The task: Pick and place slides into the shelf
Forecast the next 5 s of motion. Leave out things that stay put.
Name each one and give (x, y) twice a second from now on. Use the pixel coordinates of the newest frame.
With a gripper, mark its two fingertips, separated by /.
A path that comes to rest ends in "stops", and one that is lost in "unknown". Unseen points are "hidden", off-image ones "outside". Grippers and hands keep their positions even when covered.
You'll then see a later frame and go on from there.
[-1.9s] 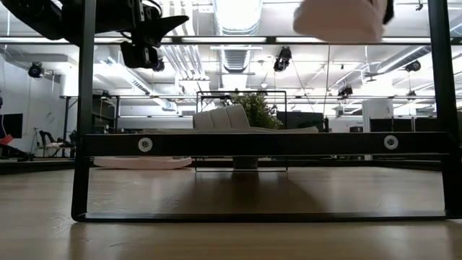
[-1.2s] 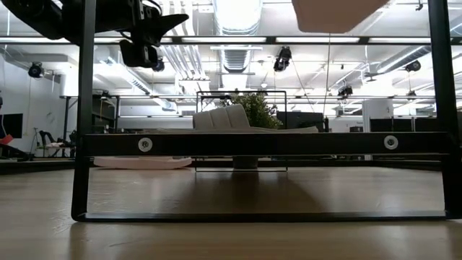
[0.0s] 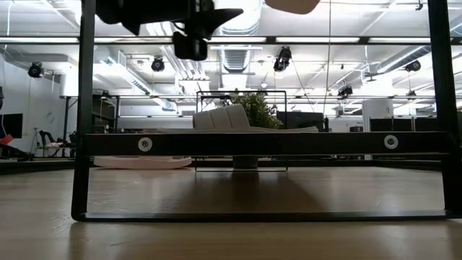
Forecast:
pink slide sandal: (292, 4) (289, 4) (282, 4) (273, 4) (267, 4) (264, 4) (266, 3) (266, 3) (266, 3) (263, 3) (261, 6)
robot's left gripper: (238, 10)/outside (247, 4)/outside (245, 11)/outside (246, 13)/outside (246, 16)/outside (246, 15)/outside outside outside outside (248, 2)/outside (240, 15)/(242, 8)

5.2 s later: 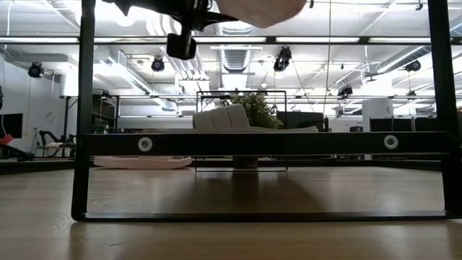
pink slide sandal: (261, 7) (251, 12) (249, 15) (244, 20) (246, 13) (249, 14) (243, 14) (237, 15) (227, 14) (202, 11) (214, 4)
robot's left gripper: (233, 16)/(234, 9) (208, 21)/(209, 15) (190, 21)/(192, 15) (177, 22)/(179, 15) (167, 19)/(168, 11) (158, 20)/(159, 12) (149, 16)/(150, 7) (161, 21)/(163, 12) (143, 2)/outside outside outside

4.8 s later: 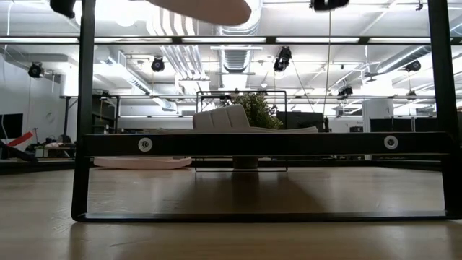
pink slide sandal: (202, 6) (233, 2) hidden hidden hidden hidden hidden hidden hidden (213, 1) (237, 11)
robot's right gripper: outside outside outside outside outside outside outside outside outside outside outside/(339, 3)

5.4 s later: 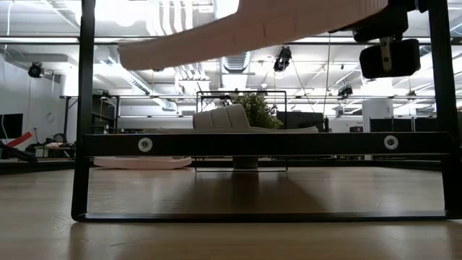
pink slide sandal: (256, 18) (273, 32) (258, 26) (262, 46) (266, 65) (269, 80) (271, 88) (270, 89) (268, 89) (271, 95) (273, 96)
robot's right gripper: (341, 19)/(342, 24) (360, 28)/(361, 34) (357, 24)/(358, 30) (363, 50)/(365, 56) (368, 53)/(370, 59) (370, 75)/(372, 80) (373, 84)/(376, 93) (373, 88)/(376, 100) (371, 80)/(379, 109) (388, 100)/(394, 126) (390, 107)/(395, 131)

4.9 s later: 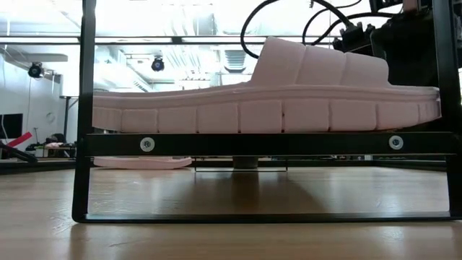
robot's left gripper: outside outside (135, 18)/outside (129, 55)/(140, 30) (124, 89)/(139, 70) (127, 114)/(140, 95) (125, 129)/(137, 112) (140, 129)/(151, 113) (151, 130)/(161, 115) (137, 135)/(150, 122) (140, 140)/(153, 127)
robot's right gripper: (395, 111)/(400, 135) (350, 80)/(356, 102) (322, 30)/(327, 54) (313, 2)/(317, 26) outside outside outside outside stops

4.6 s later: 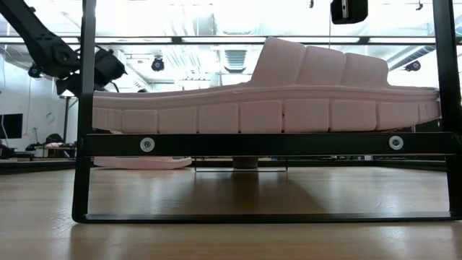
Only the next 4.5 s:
pink slide sandal: (144, 157) (144, 157) (144, 157) (150, 150) (149, 137) (149, 116) (154, 89) (162, 62) (177, 39) (187, 21)
robot's left gripper: (137, 138)/(150, 125) (140, 141)/(153, 129) (150, 141)/(161, 128) (160, 130)/(162, 127) (163, 126)/(163, 125) (162, 100)/(162, 100) (159, 64)/(159, 64) (159, 33)/(159, 33) (175, 3)/(175, 3) outside

